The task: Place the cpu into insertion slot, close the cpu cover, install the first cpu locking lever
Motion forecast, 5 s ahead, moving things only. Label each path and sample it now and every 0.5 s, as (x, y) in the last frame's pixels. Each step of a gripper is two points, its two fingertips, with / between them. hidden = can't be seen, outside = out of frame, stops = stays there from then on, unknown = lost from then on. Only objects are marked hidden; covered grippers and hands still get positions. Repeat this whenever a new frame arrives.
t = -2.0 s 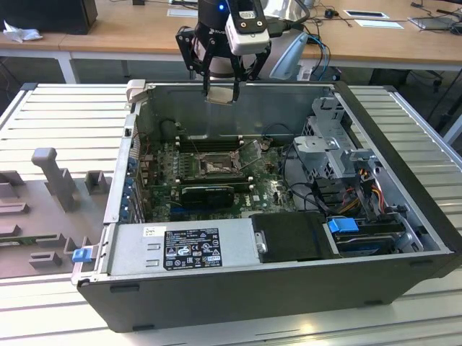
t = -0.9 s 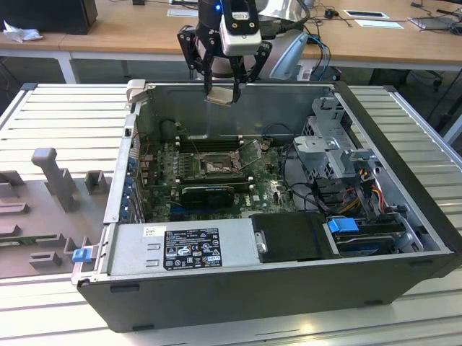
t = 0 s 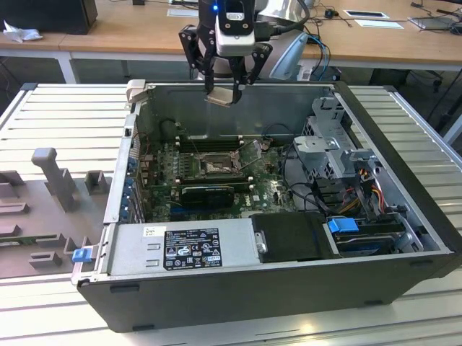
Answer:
square silver CPU chip: (221, 97) (221, 97) (221, 97) (221, 97) (222, 97) (222, 98) (223, 99) (223, 100) (224, 103) (225, 105) (225, 109)
gripper: (235, 101)/(212, 94) (235, 102)/(212, 94) (235, 102)/(213, 94) (235, 103)/(214, 94) (235, 103)/(214, 94) (235, 104)/(215, 94) (236, 105)/(216, 95) (235, 107)/(217, 96) (235, 110)/(219, 98) (235, 113)/(220, 101) (234, 117)/(221, 104)

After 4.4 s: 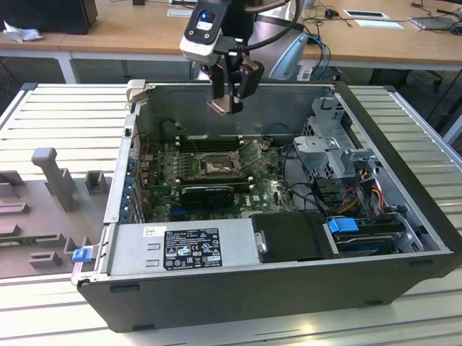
square silver CPU chip: (224, 105) (225, 108) (225, 112) (226, 115) (226, 119) (226, 125) (226, 130) (226, 136) (225, 139) (225, 143) (224, 147)
gripper: (235, 113)/(220, 100) (234, 117)/(221, 103) (233, 121)/(222, 107) (232, 125)/(224, 111) (231, 129)/(226, 114) (230, 133)/(227, 118) (229, 139)/(226, 124) (228, 145)/(225, 130) (228, 149)/(225, 134) (227, 151)/(225, 136) (227, 156)/(224, 141)

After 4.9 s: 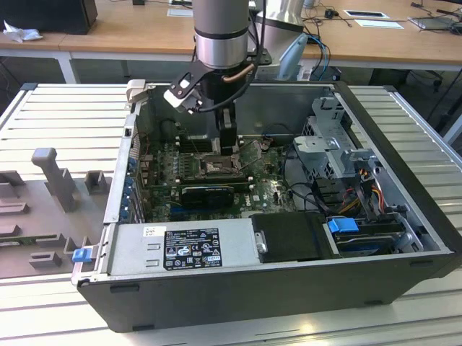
square silver CPU chip: (224, 146) (223, 149) (221, 152) (219, 155) (219, 155) (219, 156) (219, 156) (218, 157) stops
gripper: (227, 155)/(225, 140) (226, 159)/(224, 144) (223, 162)/(222, 148) (221, 165)/(219, 150) (220, 168)/(219, 154) (220, 169)/(218, 154) stops

